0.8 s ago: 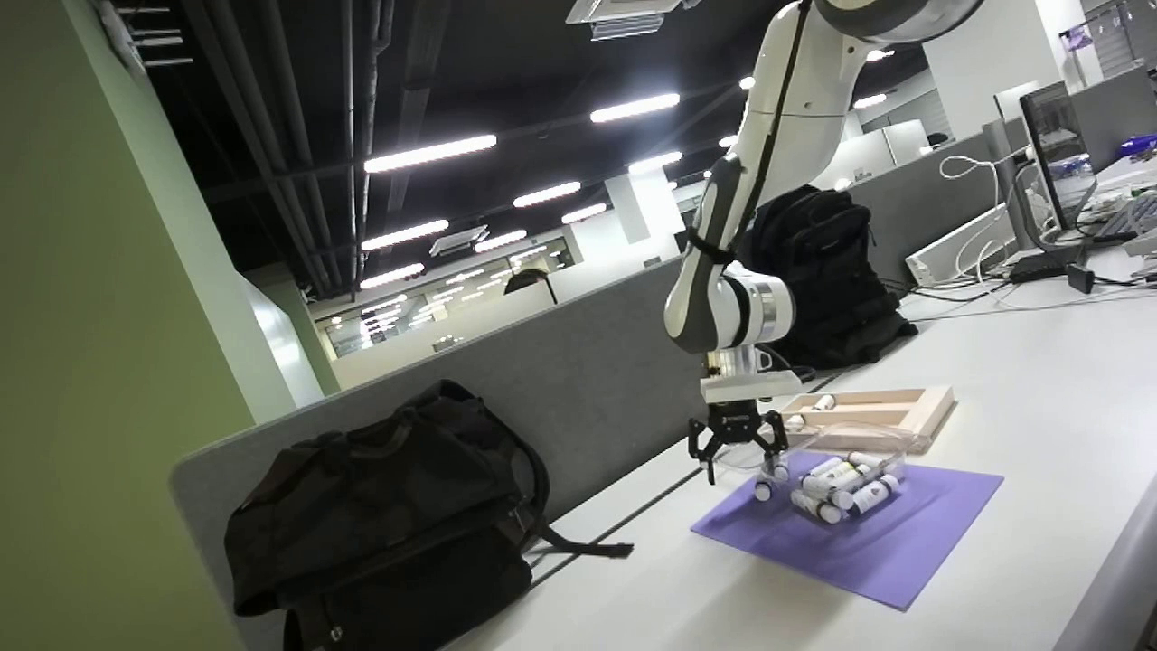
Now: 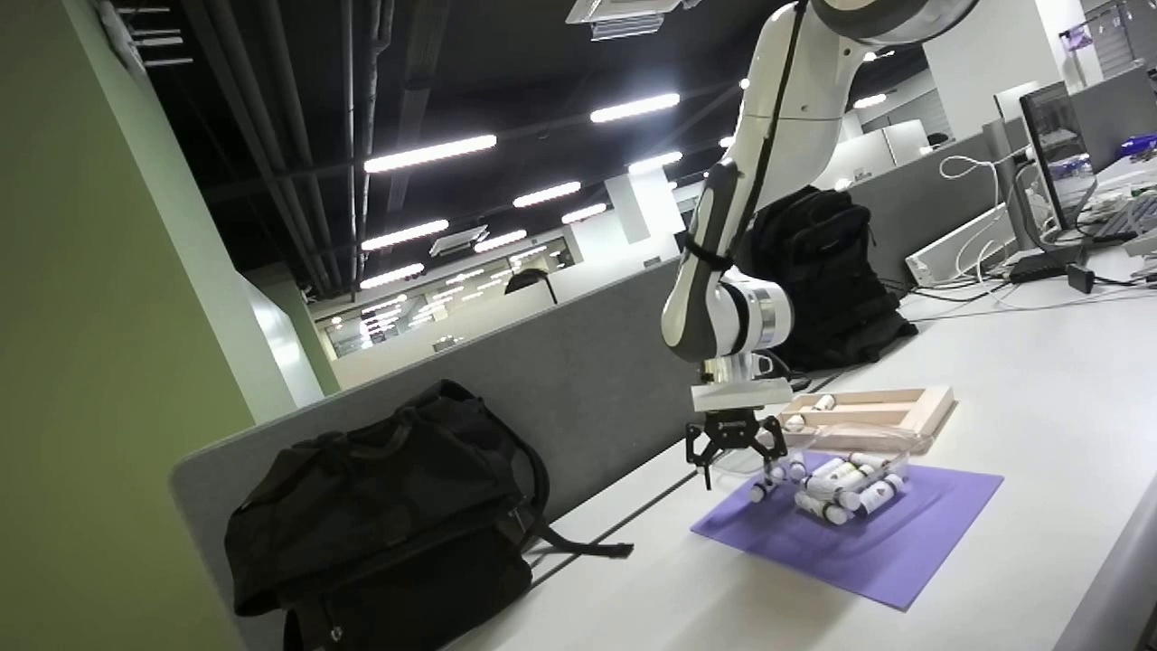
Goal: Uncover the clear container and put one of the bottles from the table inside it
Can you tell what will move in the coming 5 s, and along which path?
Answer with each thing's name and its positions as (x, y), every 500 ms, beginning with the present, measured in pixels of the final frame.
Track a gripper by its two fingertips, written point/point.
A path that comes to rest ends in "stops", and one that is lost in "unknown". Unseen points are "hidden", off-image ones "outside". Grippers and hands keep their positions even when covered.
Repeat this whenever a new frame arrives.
clear plastic container with hinged lid: (812, 479) (812, 479) (809, 477) (796, 469) (788, 467) (791, 470) stops
pile of small white bottles: (848, 490) (850, 490) (848, 486) (833, 473) (822, 469) (826, 472) stops
gripper: (767, 484)/(712, 488) (767, 487)/(711, 490) (764, 489)/(710, 492) (752, 501)/(723, 502) (754, 505)/(707, 505) (756, 502)/(698, 502) (739, 485)/(681, 480) (736, 457)/(680, 450) (747, 409)/(699, 400) (766, 401)/(720, 393) (803, 433)/(752, 426)

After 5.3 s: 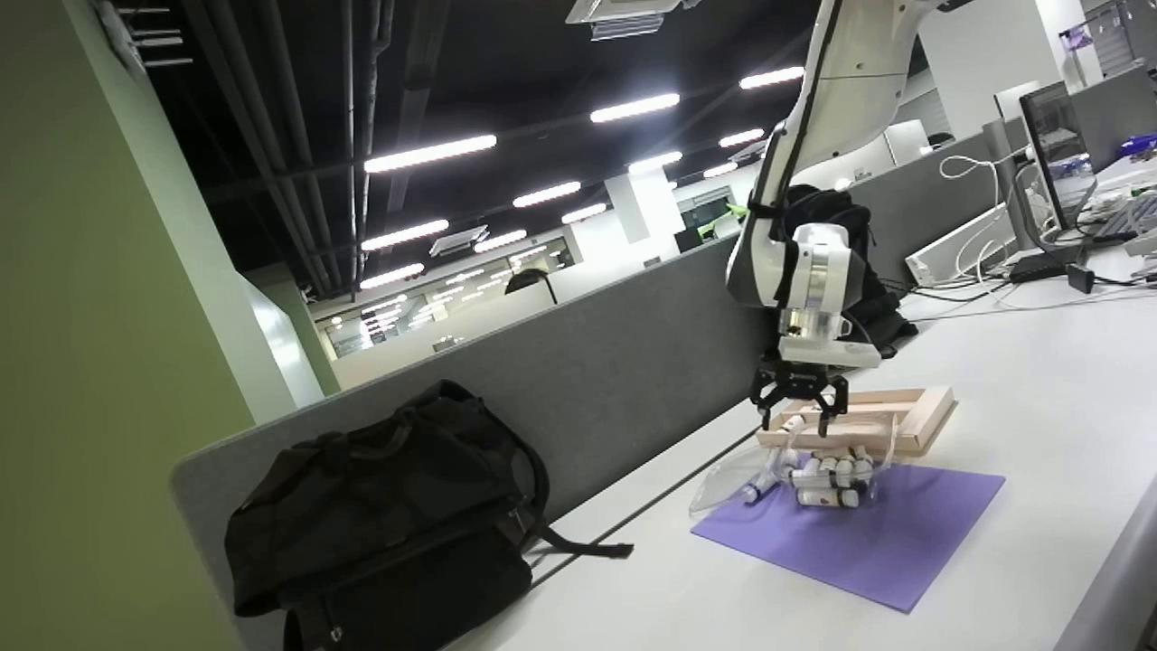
clear plastic container with hinged lid: (799, 470) (802, 484) (799, 494) stops
small white bottle: (788, 461) (788, 465) (790, 467) (790, 467) (790, 467) (790, 467) (790, 467) (786, 469) (779, 470) (775, 462) (762, 429)
pile of small white bottles: (833, 477) (833, 493) (830, 506) stops
gripper: (821, 434)/(769, 429) (834, 443)/(779, 438) (835, 456)/(777, 449) (807, 437)/(754, 429) (796, 424)/(745, 417) (808, 437)/(756, 432) (809, 451)/(757, 448) (798, 461)/(764, 459) (787, 461)/(767, 459) (786, 457)/(766, 456) (768, 417)/(749, 416)

